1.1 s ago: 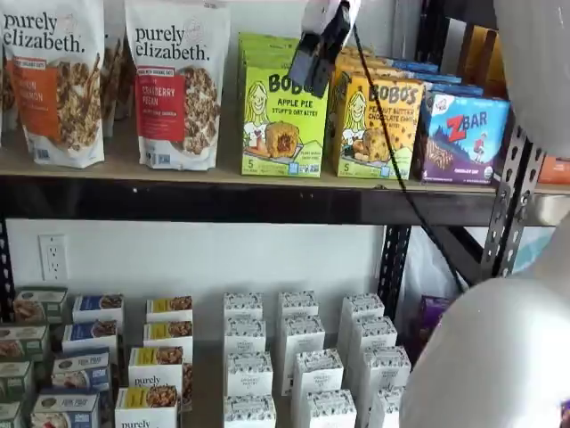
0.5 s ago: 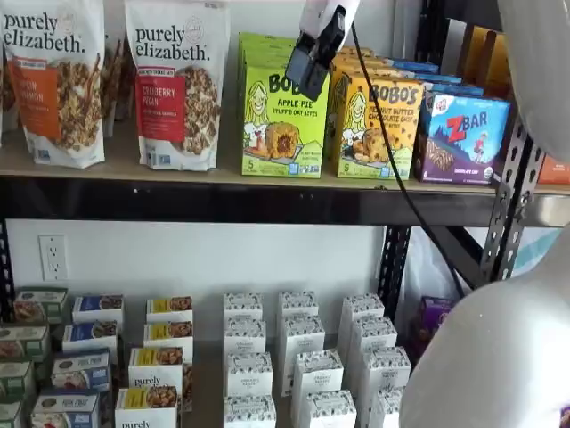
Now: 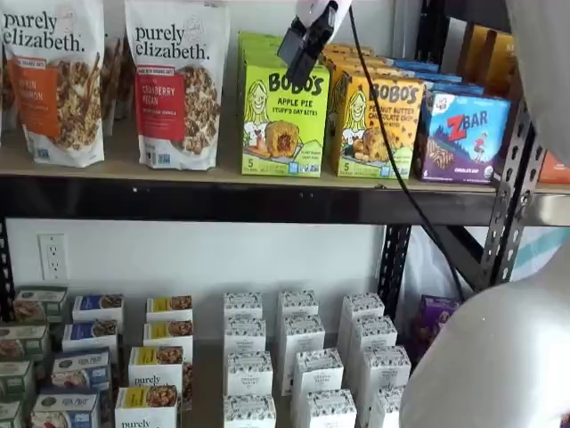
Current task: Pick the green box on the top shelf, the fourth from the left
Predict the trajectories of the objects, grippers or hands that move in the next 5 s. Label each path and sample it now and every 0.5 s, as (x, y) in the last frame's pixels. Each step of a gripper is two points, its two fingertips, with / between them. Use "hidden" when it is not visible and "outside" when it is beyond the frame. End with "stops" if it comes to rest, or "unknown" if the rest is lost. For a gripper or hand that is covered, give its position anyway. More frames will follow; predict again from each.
robot gripper: (295, 84)/(283, 56) (292, 75)/(286, 44) (298, 76)/(292, 46) (303, 82)/(296, 52) (306, 91)/(298, 59) (307, 98)/(300, 63) (307, 103)/(301, 64) (308, 106)/(302, 66) (306, 107)/(302, 69) (305, 108)/(302, 72) (304, 108)/(301, 86)

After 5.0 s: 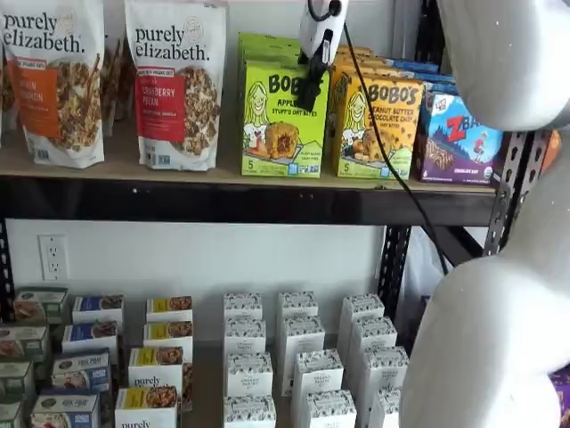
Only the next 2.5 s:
green Bobo's apple pie box: (284, 119) (283, 117) (284, 116) (287, 115) (294, 118) (301, 125)
robot gripper: (304, 108)/(301, 86) (303, 107)/(301, 92) (303, 105)/(302, 91) (307, 102)/(305, 88) (315, 103)/(312, 89) (322, 110)/(319, 95)

